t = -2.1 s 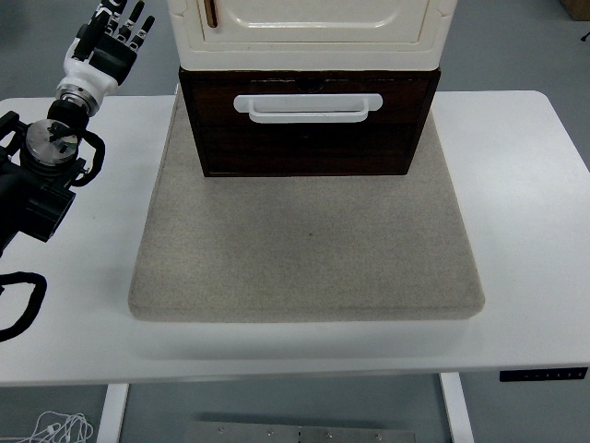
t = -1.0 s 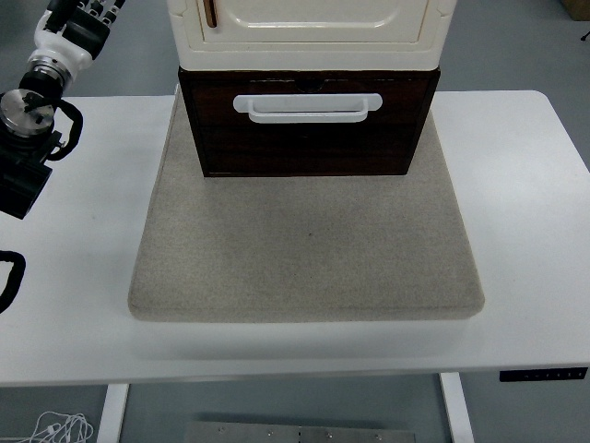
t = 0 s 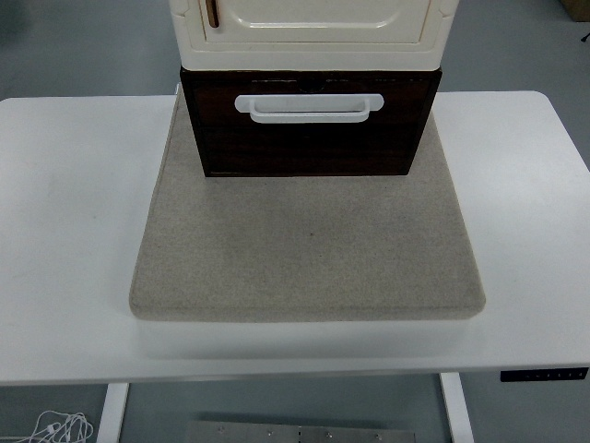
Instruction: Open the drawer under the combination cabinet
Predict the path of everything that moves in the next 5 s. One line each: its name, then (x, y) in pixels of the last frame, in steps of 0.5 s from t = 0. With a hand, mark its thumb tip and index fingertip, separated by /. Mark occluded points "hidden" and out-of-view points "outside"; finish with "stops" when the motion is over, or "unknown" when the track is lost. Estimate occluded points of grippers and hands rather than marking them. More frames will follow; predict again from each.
left robot hand: outside outside outside (320, 121)/(330, 47) (288, 150)/(280, 86) (283, 155)/(271, 101) (285, 158)/(272, 108) (291, 157)/(276, 108) (297, 156)/(281, 108) (304, 165)/(289, 116) (309, 171)/(295, 119)

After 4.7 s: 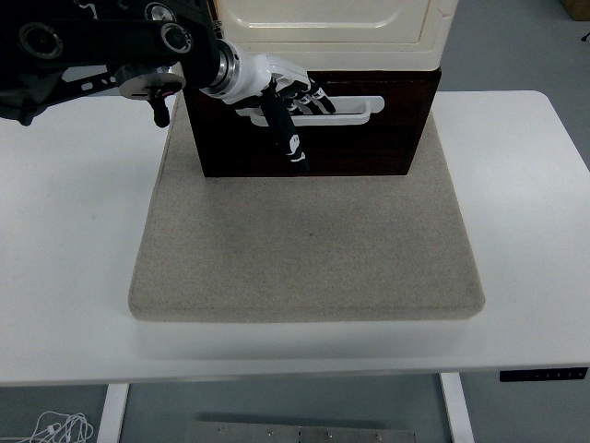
dark wooden drawer with white handle: (311, 107) (311, 108) (312, 111) (313, 116) (313, 122) (314, 125) (315, 128) stops
left robot hand: (307, 170)/(293, 118) (310, 172)/(296, 119) (308, 178)/(300, 124) (309, 189)/(303, 134) (310, 197)/(311, 146) (309, 202)/(310, 153) (309, 207)/(312, 158) (332, 179)/(345, 129) (425, 16)/(441, 0) outside outside

